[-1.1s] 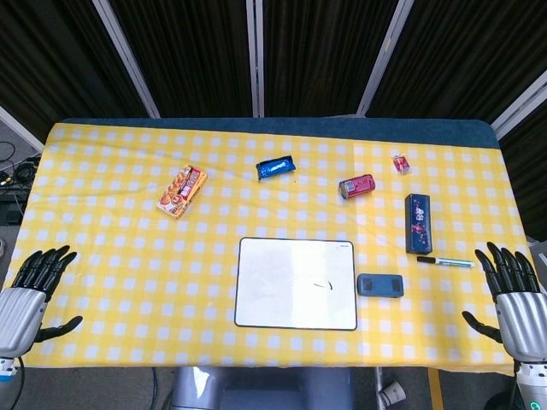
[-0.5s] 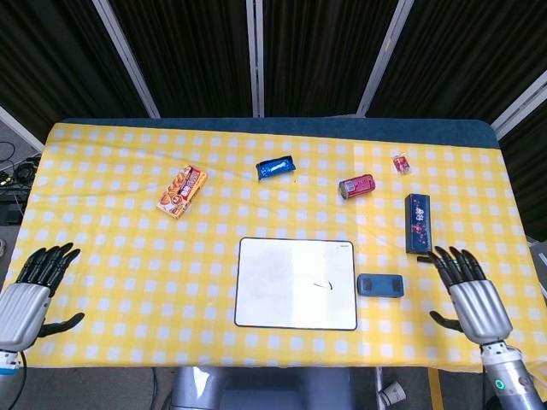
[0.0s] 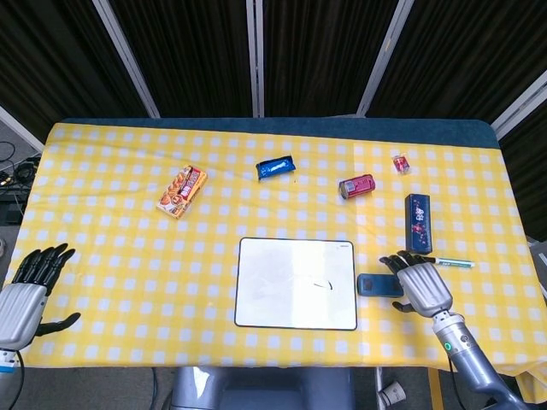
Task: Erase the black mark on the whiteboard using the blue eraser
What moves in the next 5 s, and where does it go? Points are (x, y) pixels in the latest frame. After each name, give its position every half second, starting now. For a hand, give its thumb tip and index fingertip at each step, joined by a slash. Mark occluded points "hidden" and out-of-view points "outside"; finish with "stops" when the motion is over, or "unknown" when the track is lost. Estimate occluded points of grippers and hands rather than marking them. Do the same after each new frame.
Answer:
blue eraser: (380, 285) (380, 285) (371, 282) (347, 272) (333, 271) (329, 288) (328, 289) (337, 271) (332, 295) (356, 279) (391, 283)
right robot hand: (393, 303)/(380, 260) (384, 302)/(371, 265) (369, 297)/(358, 265) (346, 287)/(334, 256) (332, 284)/(317, 255) (328, 301)/(309, 273) (327, 303)/(306, 275) (336, 285)/(317, 258) (331, 307)/(309, 283) (356, 295)/(337, 265) (387, 296)/(374, 266)

